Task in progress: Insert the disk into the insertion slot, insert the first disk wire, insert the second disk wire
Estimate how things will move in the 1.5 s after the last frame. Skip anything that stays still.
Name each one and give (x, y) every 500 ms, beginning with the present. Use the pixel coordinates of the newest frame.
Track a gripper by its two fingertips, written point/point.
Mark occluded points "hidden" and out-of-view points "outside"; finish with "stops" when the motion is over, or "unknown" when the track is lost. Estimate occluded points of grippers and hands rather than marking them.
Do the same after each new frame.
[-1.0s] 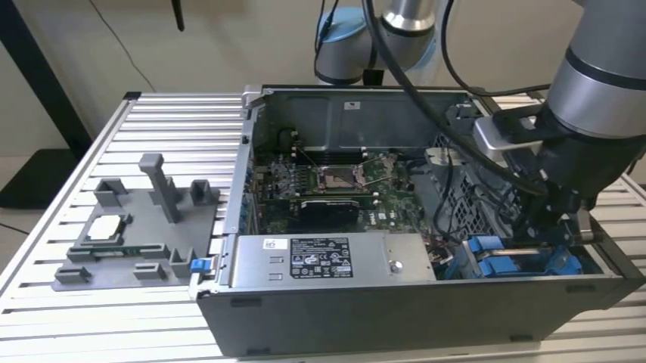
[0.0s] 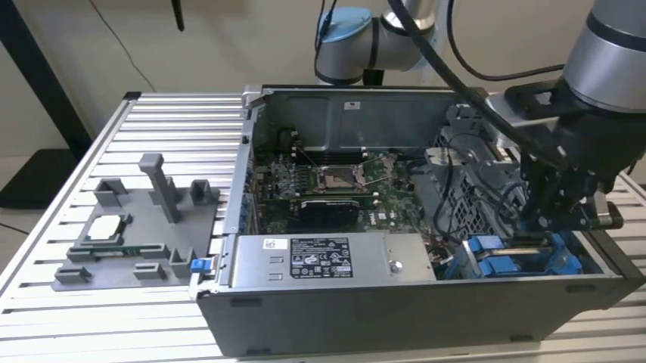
gripper: (521, 186)/(557, 249) (525, 180)/(562, 243) (527, 176)/(565, 239) (530, 170)/(570, 234)

